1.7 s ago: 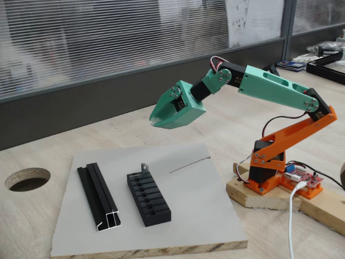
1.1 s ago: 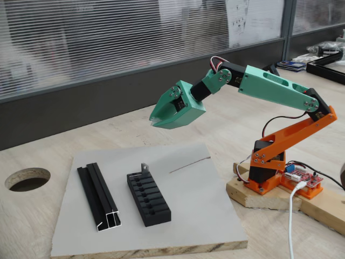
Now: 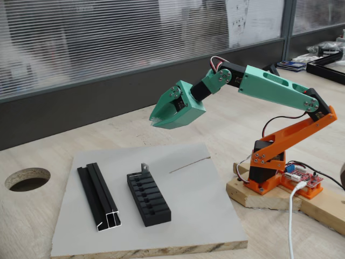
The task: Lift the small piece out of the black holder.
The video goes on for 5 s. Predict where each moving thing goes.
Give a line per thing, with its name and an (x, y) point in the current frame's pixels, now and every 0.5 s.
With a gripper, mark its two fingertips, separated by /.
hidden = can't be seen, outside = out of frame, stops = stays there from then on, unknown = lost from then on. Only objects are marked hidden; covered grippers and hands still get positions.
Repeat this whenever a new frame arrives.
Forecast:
gripper: (158, 132)/(158, 130) (158, 133)/(157, 131) (157, 134)/(157, 133) (152, 152)/(153, 150) (183, 156)/(183, 155) (182, 164)/(182, 163) (172, 173)/(172, 171) (164, 158)/(165, 156) (164, 155)/(163, 154) (159, 163)/(159, 162) (161, 164)/(161, 163)

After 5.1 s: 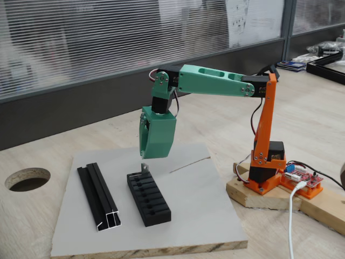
small metal L-bracket: (144, 172) (144, 172) (144, 172) (144, 172) (144, 172) (144, 172) (144, 172) (144, 172) (144, 172) (140, 172) (136, 172)
gripper: (161, 164)/(161, 163) (161, 163)/(157, 149) (162, 162)/(156, 144) (164, 170)/(158, 152) (162, 177)/(157, 159) (162, 177)/(157, 159) (167, 177)/(161, 159) (160, 177)/(154, 158) (166, 177)/(160, 159) (167, 179)/(162, 164) (157, 180)/(154, 169)

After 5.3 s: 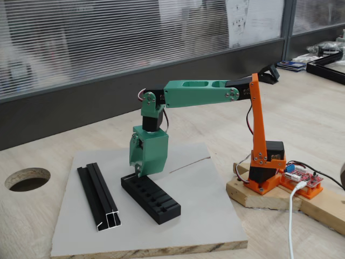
small metal L-bracket: (136, 172) (135, 172) (130, 173) (130, 173) (130, 173) (130, 173) (130, 173) (132, 174) (134, 177) (127, 154) (121, 116)
gripper: (157, 180)/(151, 169) (152, 176)/(146, 165) (152, 174)/(146, 162) (153, 174)/(143, 163) (153, 174)/(143, 163) (152, 181)/(141, 170) (153, 181)/(142, 170) (153, 179)/(150, 176) (153, 179)/(153, 179) (144, 160)/(144, 159) (137, 118)/(136, 118)

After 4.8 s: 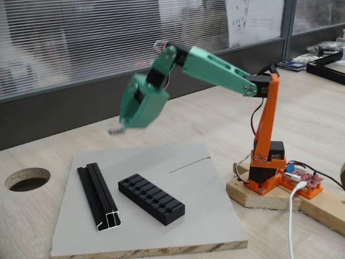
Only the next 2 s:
small metal L-bracket: (119, 129) (125, 97) (133, 84) (134, 81) (134, 81)
gripper: (136, 134)/(136, 133) (140, 104)/(140, 104) (147, 92)/(146, 91) stops

